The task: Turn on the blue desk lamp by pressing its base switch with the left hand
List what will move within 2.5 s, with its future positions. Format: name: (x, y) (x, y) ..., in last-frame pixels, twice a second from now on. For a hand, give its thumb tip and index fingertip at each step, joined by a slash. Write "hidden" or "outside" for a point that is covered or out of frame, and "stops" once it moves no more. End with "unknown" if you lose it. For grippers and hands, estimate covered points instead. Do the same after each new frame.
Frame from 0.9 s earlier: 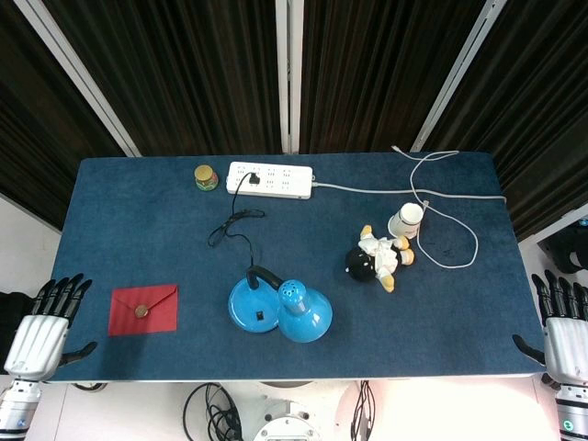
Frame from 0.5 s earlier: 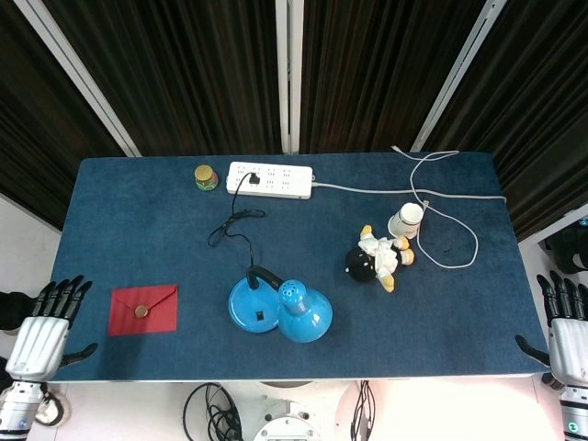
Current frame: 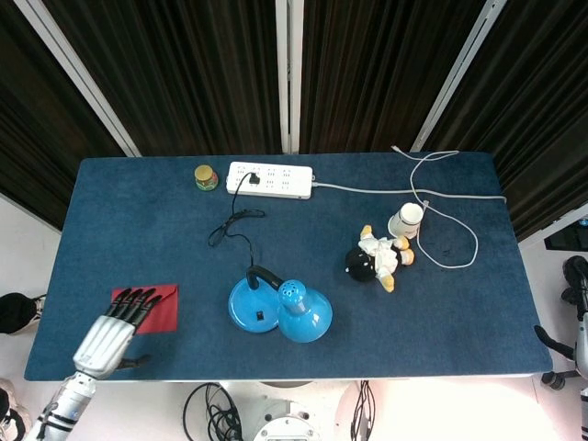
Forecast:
left robot hand: (149, 358)/(161, 297) (206, 353)/(230, 314) (231, 350)/(261, 315) (233, 352)/(262, 317) (234, 351)/(259, 318) (195, 340)/(212, 308)

